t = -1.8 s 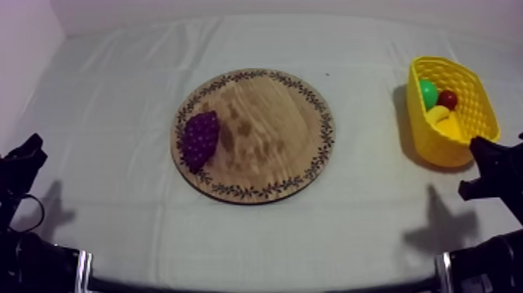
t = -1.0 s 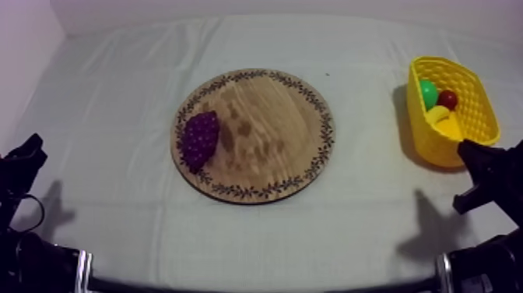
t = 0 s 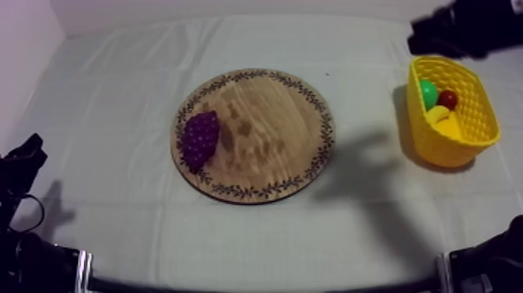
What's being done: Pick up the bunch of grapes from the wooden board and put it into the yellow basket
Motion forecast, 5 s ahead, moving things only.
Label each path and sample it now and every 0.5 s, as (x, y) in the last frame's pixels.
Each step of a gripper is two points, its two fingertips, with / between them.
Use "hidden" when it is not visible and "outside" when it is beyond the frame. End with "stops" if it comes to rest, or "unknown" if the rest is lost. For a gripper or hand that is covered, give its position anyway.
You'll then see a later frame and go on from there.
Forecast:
robot's right gripper: (420, 46)/(420, 46) (324, 10)/(324, 10) (231, 40)/(231, 40) (201, 40)/(225, 35) (191, 60)/(249, 44) (195, 100)/(253, 80) (187, 125)/(242, 105) (184, 133)/(236, 115) (186, 148)/(228, 132) (190, 146)/(225, 134) (188, 139)/(223, 127)

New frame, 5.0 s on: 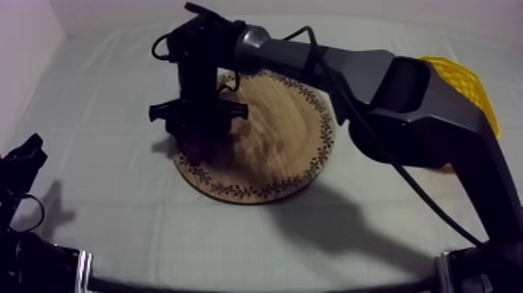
purple bunch of grapes: (198, 134) (207, 101) (240, 80) (290, 61) (378, 53) (453, 50) (470, 68) (460, 100) (450, 127) stops
robot's right gripper: (188, 139)/(223, 127) (194, 113)/(231, 102) (213, 86)/(255, 74) (275, 71)/(314, 60) (376, 54)/(409, 49) (445, 57)/(476, 56) (455, 72)/(485, 72) (442, 103)/(477, 100) (442, 86)/(485, 84) (457, 84)/(487, 82) (468, 112)/(488, 109)

